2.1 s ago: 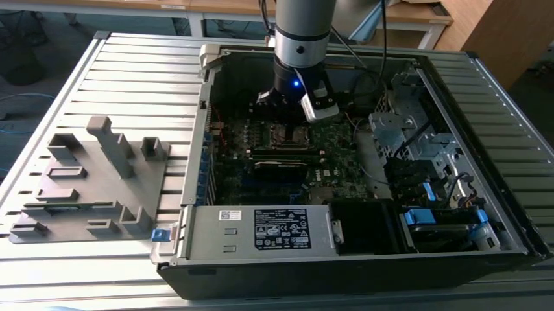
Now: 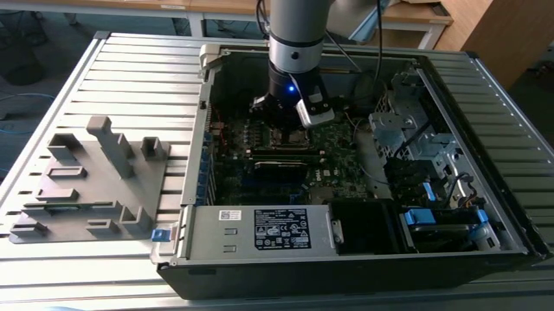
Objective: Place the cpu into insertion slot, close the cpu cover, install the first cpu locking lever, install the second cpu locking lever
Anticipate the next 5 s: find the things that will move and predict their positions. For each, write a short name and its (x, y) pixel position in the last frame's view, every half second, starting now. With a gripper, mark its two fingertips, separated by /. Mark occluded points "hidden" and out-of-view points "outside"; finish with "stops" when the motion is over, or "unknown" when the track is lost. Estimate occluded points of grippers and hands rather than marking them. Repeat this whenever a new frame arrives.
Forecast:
gripper: (289, 142)/(289, 142) (287, 142)/(287, 142) (284, 143)/(283, 143) (282, 145)/(282, 145) (282, 146)/(281, 146) (282, 146)/(281, 146) (282, 146)/(281, 146) (281, 146)/(281, 146) (281, 147)/(280, 147) (279, 147)/(278, 147) (277, 149)/(276, 149)

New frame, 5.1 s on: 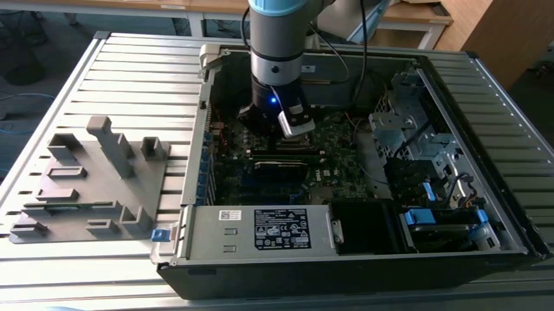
gripper: (276, 149)/(276, 149) (276, 148)/(276, 148) (276, 148)/(276, 148) (276, 147)/(276, 147) (276, 147)/(276, 147) (276, 146)/(275, 146) (275, 144)/(275, 144) (275, 144)/(275, 144) (275, 144)/(275, 144) (275, 140)/(275, 140) (276, 134)/(275, 134)

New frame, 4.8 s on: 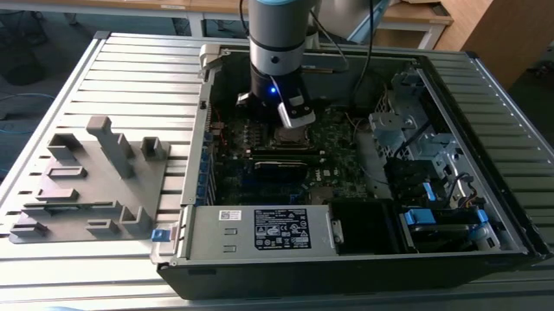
gripper: (275, 136)/(275, 136) (276, 132)/(276, 132) (276, 128)/(276, 128) (277, 128)/(277, 128) (282, 128)/(282, 128) (286, 128)/(286, 128) stops

